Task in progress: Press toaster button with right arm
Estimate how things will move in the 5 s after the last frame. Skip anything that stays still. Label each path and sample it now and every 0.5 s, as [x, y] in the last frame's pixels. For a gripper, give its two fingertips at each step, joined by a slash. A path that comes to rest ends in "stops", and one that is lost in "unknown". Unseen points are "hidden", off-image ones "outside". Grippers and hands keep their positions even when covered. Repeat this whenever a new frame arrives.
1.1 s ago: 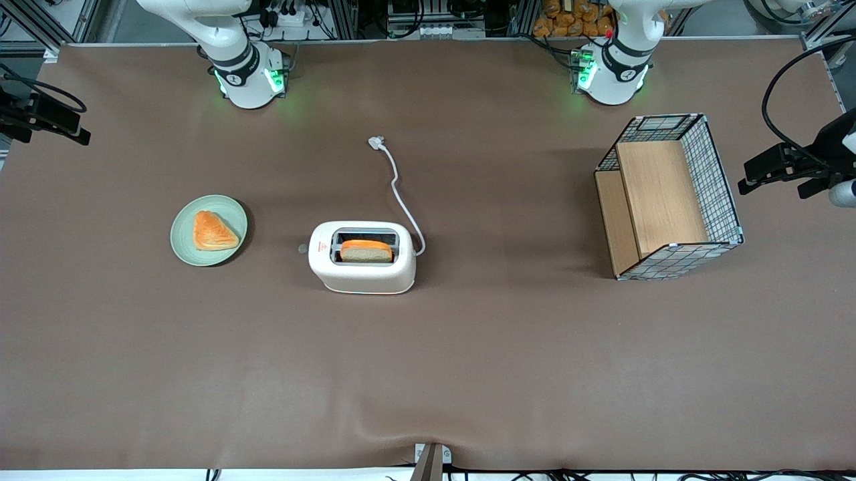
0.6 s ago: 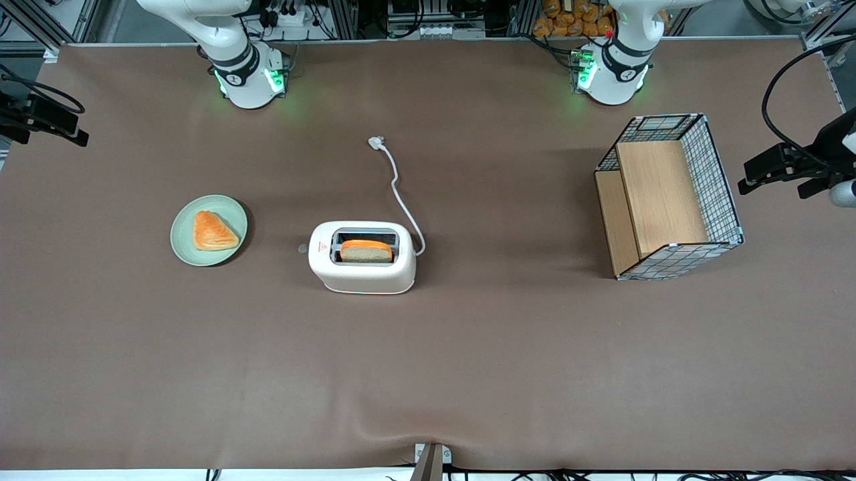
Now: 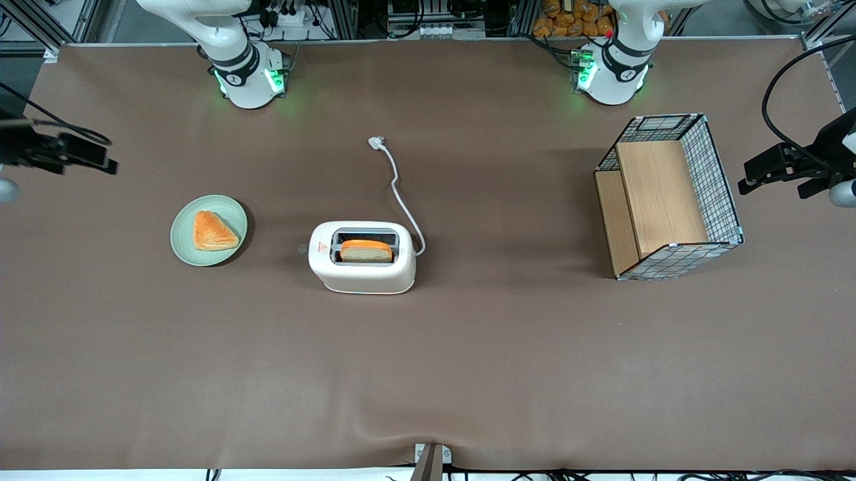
gripper: [71, 171]/[118, 170] [141, 196]/[176, 195] [194, 201]/[202, 200] [248, 225]/[249, 225] [291, 236]/[291, 236] [296, 241]/[297, 241] [299, 248]/[299, 248] [302, 249]/[302, 249] [304, 251]/[305, 251] stops

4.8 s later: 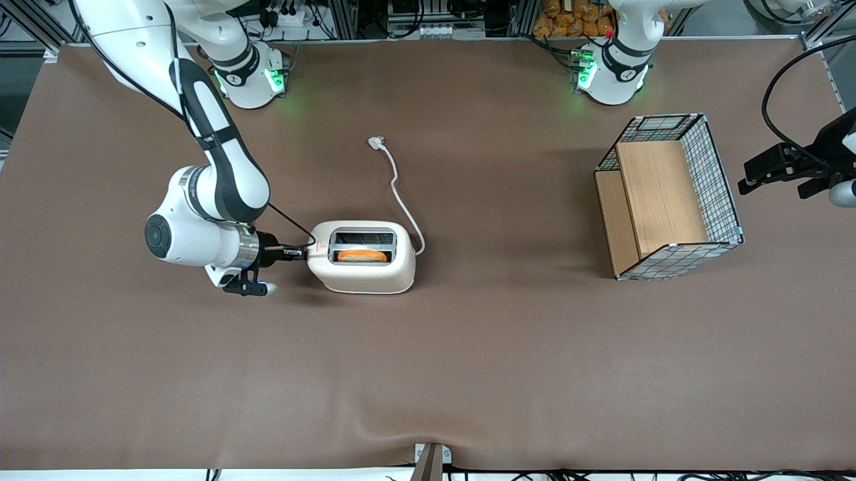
bread slice with orange crust: [361, 258] [361, 258] [366, 258] [368, 256] [373, 253] stops
gripper: [307, 256]/[307, 256] [307, 256]/[307, 256] [310, 256]/[310, 256] [311, 255]/[311, 255] [315, 249]/[316, 249] [265, 250]/[286, 250] [189, 250]/[226, 250] [101, 232]/[142, 229] [64, 199]/[110, 198] [44, 173]/[93, 172] [17, 151]/[70, 152]

